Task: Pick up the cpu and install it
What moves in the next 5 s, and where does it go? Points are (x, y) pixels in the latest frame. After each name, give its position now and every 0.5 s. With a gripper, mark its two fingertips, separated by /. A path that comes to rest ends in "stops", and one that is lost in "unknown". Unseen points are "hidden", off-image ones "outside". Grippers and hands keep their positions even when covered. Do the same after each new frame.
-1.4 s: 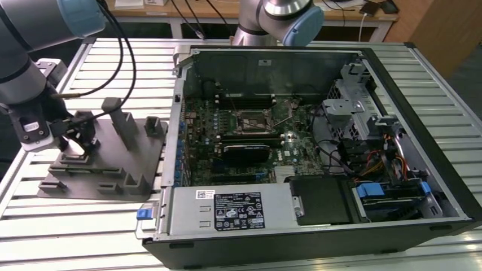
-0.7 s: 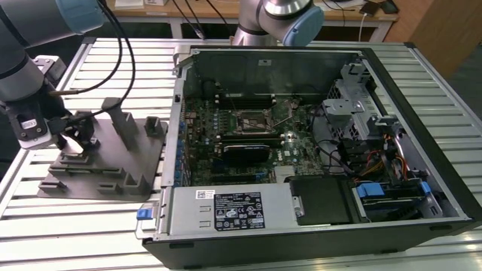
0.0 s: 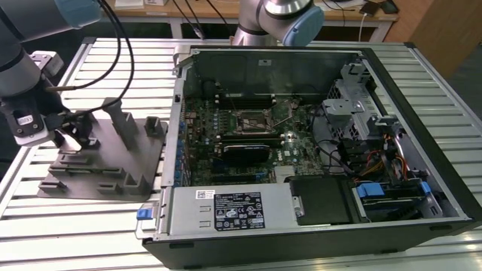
silver square CPU: (71, 144) (69, 141) (67, 139) (65, 136) (63, 134) (60, 131) (58, 128) (56, 125) (54, 122) (51, 118) (48, 115)
gripper: (88, 147)/(68, 146) (87, 145)/(66, 144) (85, 143)/(64, 142) (84, 141)/(63, 140) (82, 139)/(61, 138) (80, 136)/(59, 135) (78, 134)/(56, 132) (76, 131)/(54, 129) (74, 127)/(51, 126) (72, 124)/(49, 123) (70, 121)/(46, 120)

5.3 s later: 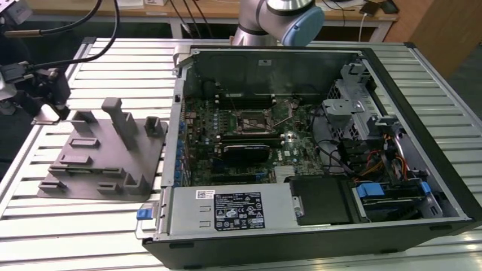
silver square CPU: (47, 114) (44, 110) (41, 106) (38, 103) (36, 99) (32, 94) (28, 88) (25, 84) (24, 82) (25, 81) (31, 81)
gripper: (68, 119)/(45, 118) (66, 116)/(42, 115) (64, 112)/(40, 112) (62, 109)/(38, 108) (60, 105)/(35, 105) (58, 102)/(32, 101) (55, 97)/(29, 96) (51, 89)/(25, 89) (50, 87)/(23, 87) (50, 87)/(24, 87) (55, 87)/(29, 87)

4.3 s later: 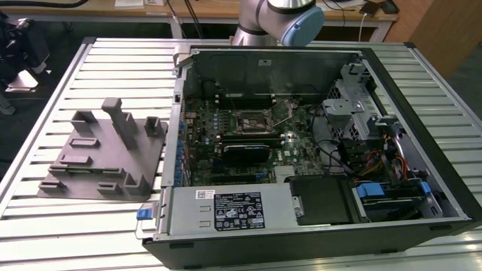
silver square CPU: (23, 81) (28, 81) (34, 81) (42, 81) (50, 81) (60, 81) (69, 80) (78, 80) (87, 80) (97, 80) (109, 80)
gripper: (50, 87)/(23, 87) (53, 87)/(27, 87) (59, 87)/(33, 87) (66, 87)/(40, 87) (74, 87)/(48, 87) (82, 87)/(56, 87) (91, 87)/(65, 87) (99, 87)/(73, 86) (107, 87)/(81, 86) (117, 87)/(91, 86) (129, 87)/(103, 86)

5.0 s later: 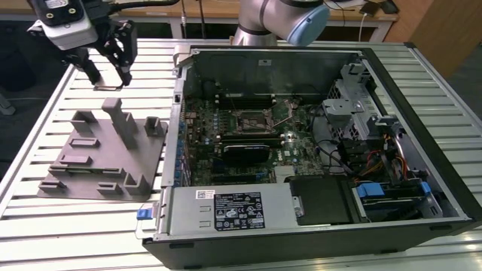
silver square CPU: (109, 80) (121, 80) (134, 80) (146, 80) (158, 79) (171, 79) (184, 79) (198, 79) (212, 78) (225, 78) (239, 78)
gripper: (129, 87)/(103, 86) (140, 87)/(114, 86) (151, 87)/(126, 86) (163, 86)/(137, 86) (175, 86)/(149, 86) (188, 86)/(162, 86) (201, 86)/(175, 86) (214, 86)/(188, 86) (227, 86)/(201, 85) (240, 86)/(214, 85) (252, 86)/(227, 85)

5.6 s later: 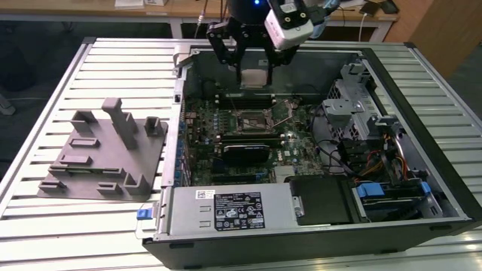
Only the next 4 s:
silver square CPU: (254, 78) (261, 78) (268, 79) (275, 79) (280, 80) (280, 84) (279, 87) (278, 91) (278, 94)
gripper: (266, 86)/(241, 85) (276, 86)/(251, 85) (287, 85)/(262, 85) (292, 85)/(267, 85) (292, 87)/(267, 87) (291, 91)/(266, 90) (290, 94)/(266, 94) (289, 97)/(266, 97) (288, 100)/(265, 99)

